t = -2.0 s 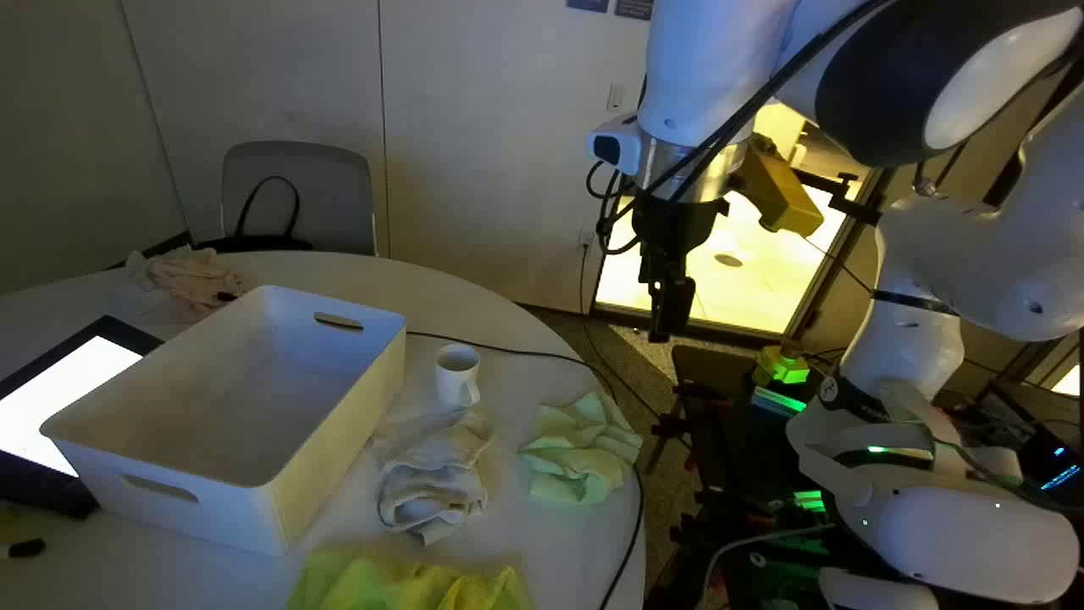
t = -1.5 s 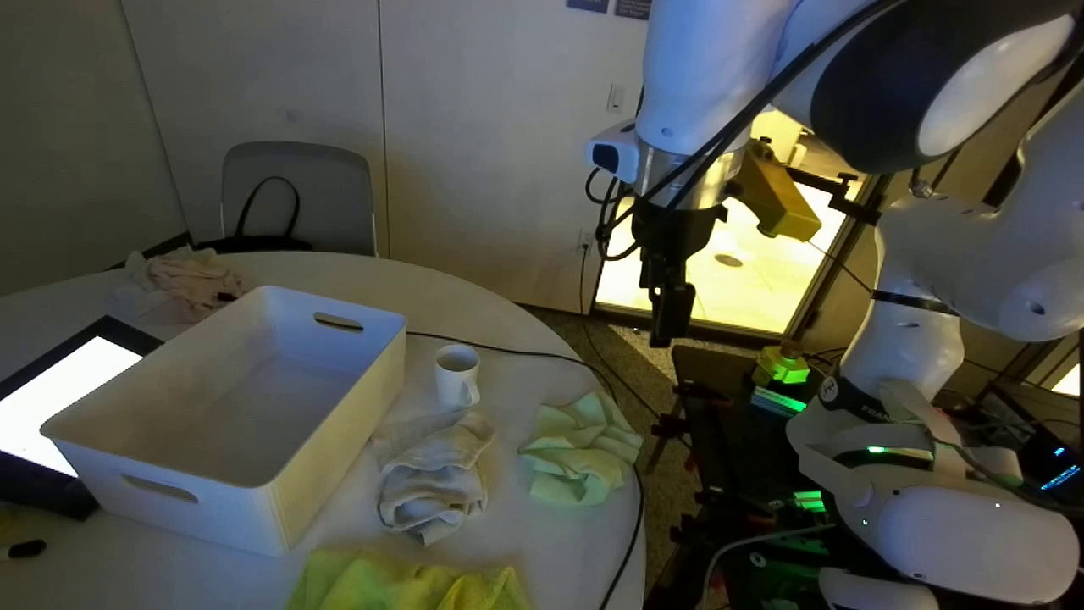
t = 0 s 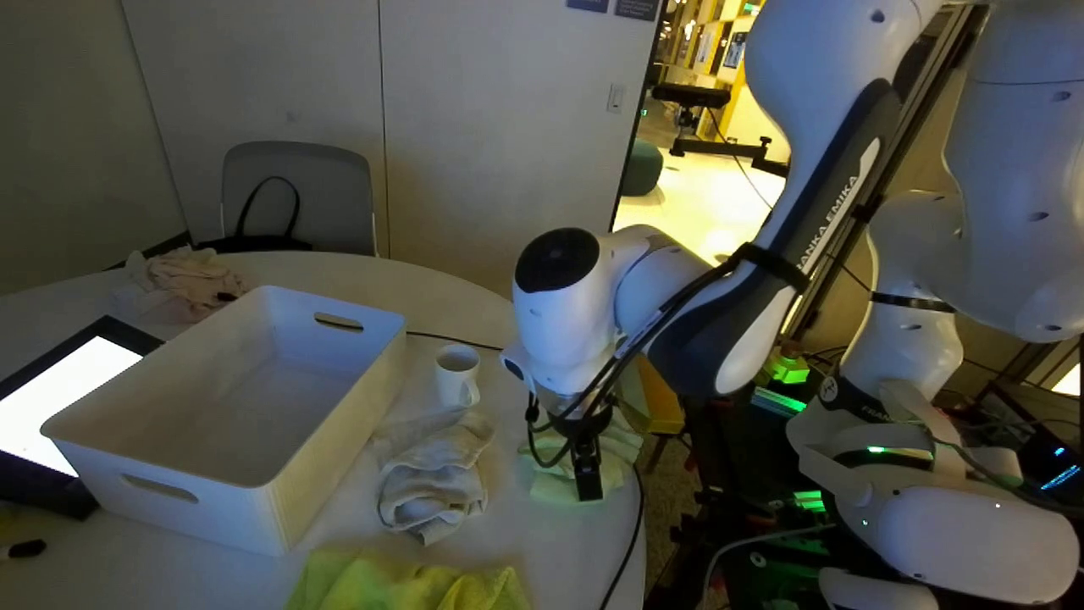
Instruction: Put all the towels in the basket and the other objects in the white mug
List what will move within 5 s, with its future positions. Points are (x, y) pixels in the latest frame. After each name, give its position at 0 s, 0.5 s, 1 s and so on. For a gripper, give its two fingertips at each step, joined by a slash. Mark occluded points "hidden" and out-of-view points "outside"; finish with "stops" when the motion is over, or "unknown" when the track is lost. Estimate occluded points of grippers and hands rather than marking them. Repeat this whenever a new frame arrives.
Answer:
light green towel: (579, 449) (579, 449) (579, 449) (579, 449) (580, 450) (581, 451) (577, 452) (569, 452) (556, 443) (537, 413) (532, 405)
gripper: (582, 429)/(589, 488) (568, 460)/(575, 522) (547, 453)/(549, 510) (543, 426)/(540, 476) (539, 421)/(537, 468) (538, 436)/(536, 463) (533, 449)/(533, 451) (519, 442)/(519, 444) (504, 412)/(504, 414) (511, 361)/(511, 363) (528, 316)/(528, 319)

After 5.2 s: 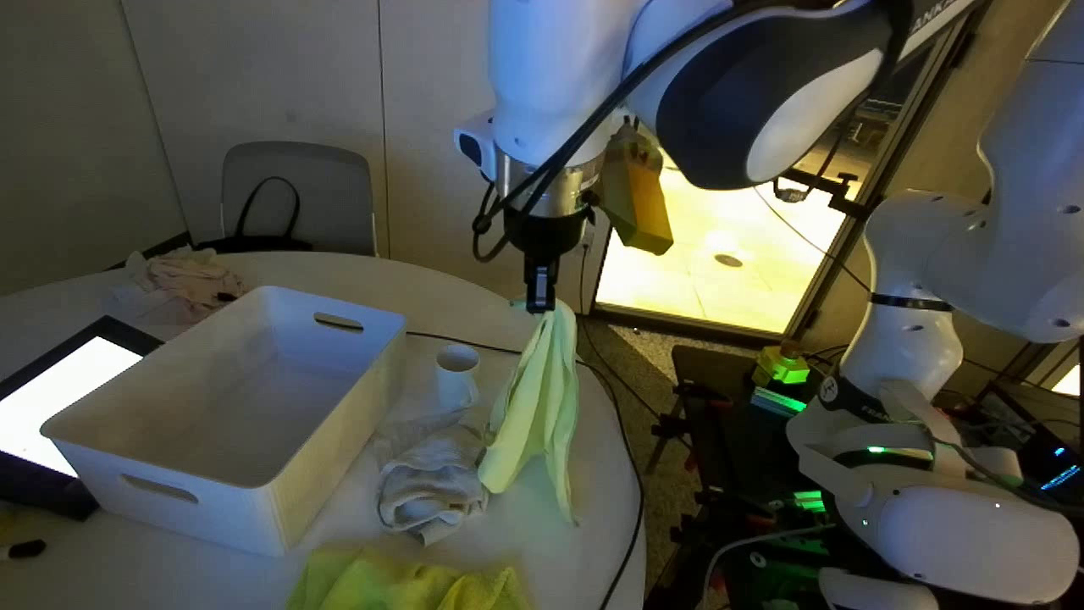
light green towel: (534, 407) (528, 368) (490, 351) (425, 319) (361, 288) (299, 245) (273, 259) (273, 319) (281, 389) (285, 427) (285, 427)
gripper: (535, 303)/(535, 305) (524, 244)/(524, 247) (487, 201)/(486, 204) (422, 172)/(421, 174) (341, 124)/(339, 126) (259, 57)/(256, 58) (218, 61)/(214, 62) (250, 157)/(229, 169) (300, 141)/(247, 176) (333, 157)/(281, 202) (356, 200)/(313, 248)

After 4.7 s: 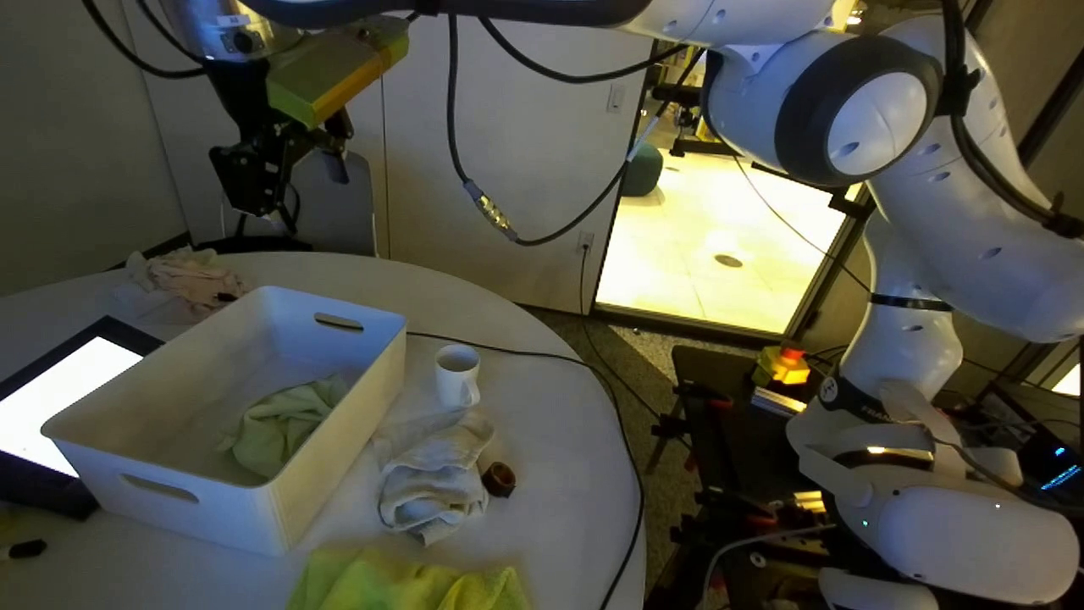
gripper: (340, 178)/(291, 225) (380, 221)/(342, 269) (439, 275)/(408, 317) (489, 342)/(468, 383) (554, 413)/(543, 453) (569, 433)/(562, 473) (544, 423)/(538, 464) (514, 416)/(506, 457) (509, 424)/(503, 465) (512, 434)/(508, 478) (512, 442)/(509, 486)

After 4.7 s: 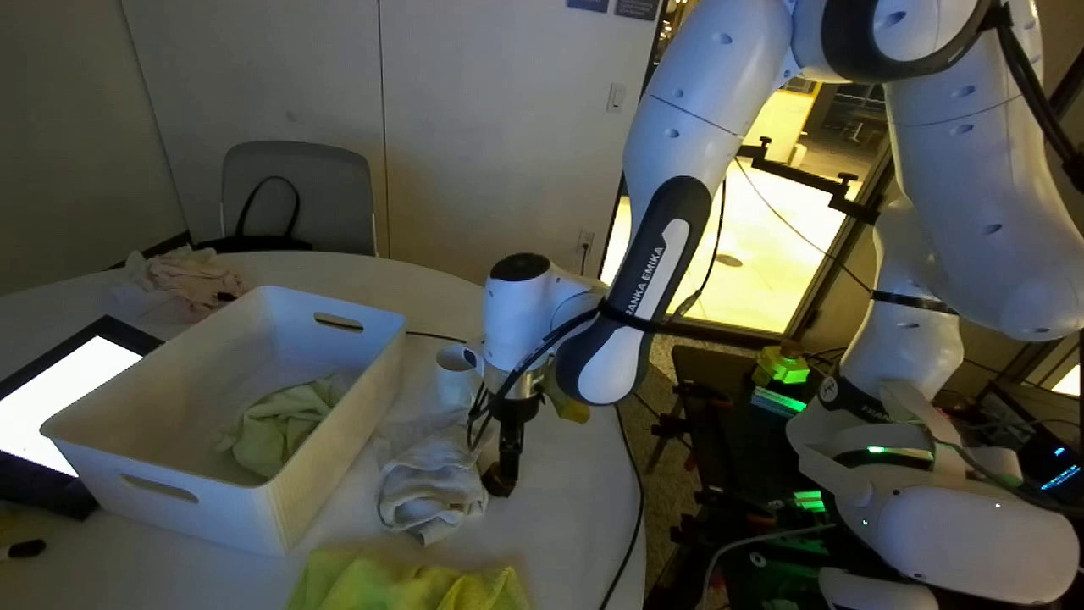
small round brown object: (498, 480) (497, 479) (496, 477) (491, 469) (493, 468) (493, 467) (496, 460) (503, 442) (502, 413) (477, 372) (454, 348)
gripper: (512, 438)/(509, 482) (509, 443)/(506, 487) (506, 441)/(502, 484) (505, 432)/(497, 472) (506, 421)/(495, 459) (505, 436)/(494, 474) (500, 444)/(495, 462) (509, 436)/(508, 440) (508, 404)/(507, 408) (483, 360)/(481, 363) (462, 336)/(459, 339)

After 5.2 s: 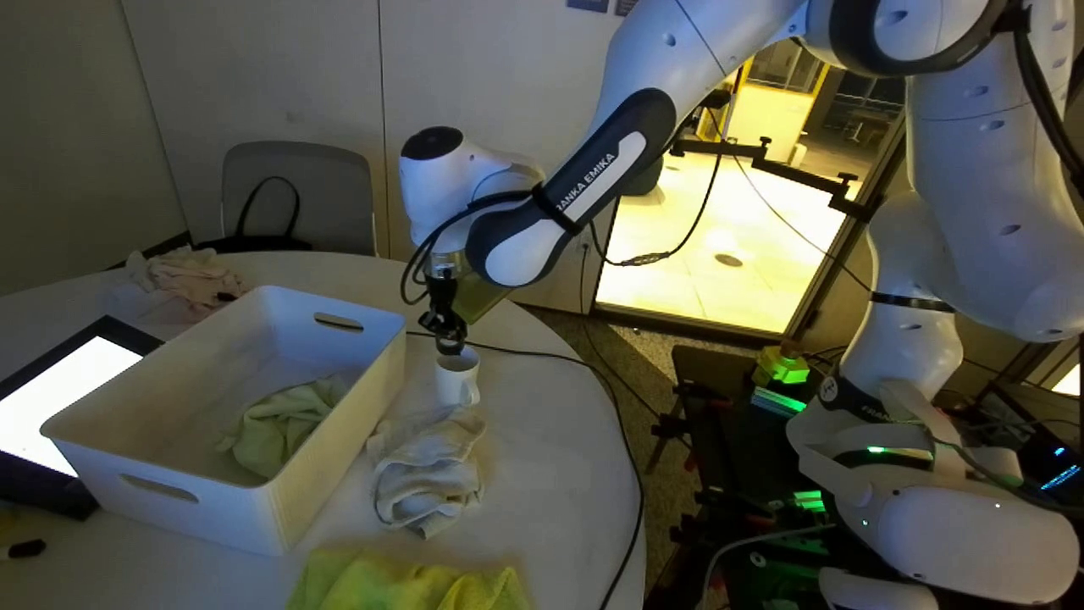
gripper: (460, 334)/(457, 337) (464, 340)/(461, 342) (465, 348)/(459, 352) (468, 339)/(443, 361) (476, 343)/(443, 378) (474, 389)/(451, 436) (461, 413)/(445, 464) (454, 423)/(440, 472) (455, 417)/(440, 463) (450, 421)/(440, 449) (443, 430)/(442, 435)

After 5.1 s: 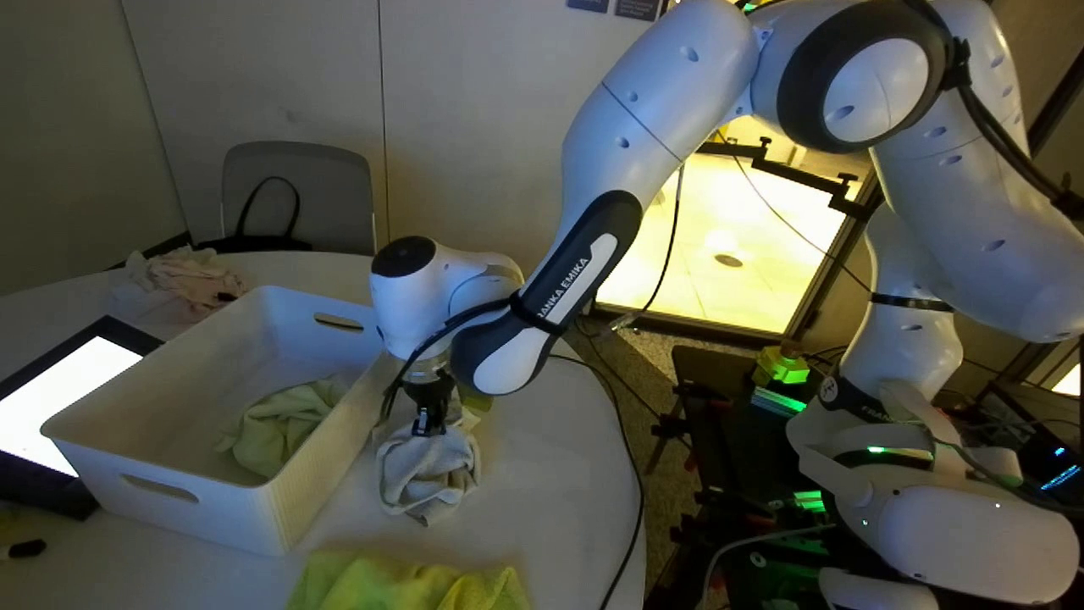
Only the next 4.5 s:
white towel: (429, 466) (421, 441) (454, 396) (477, 373) (490, 366) (450, 332) (375, 321) (303, 298) (258, 293) (300, 419)
gripper: (440, 425)/(439, 430) (437, 391)/(435, 396) (447, 327)/(446, 332) (488, 287)/(487, 292) (500, 272)/(498, 278) (454, 242)/(452, 247) (376, 217)/(373, 222) (297, 193)/(292, 198) (259, 177)/(252, 181) (308, 217)/(280, 238)

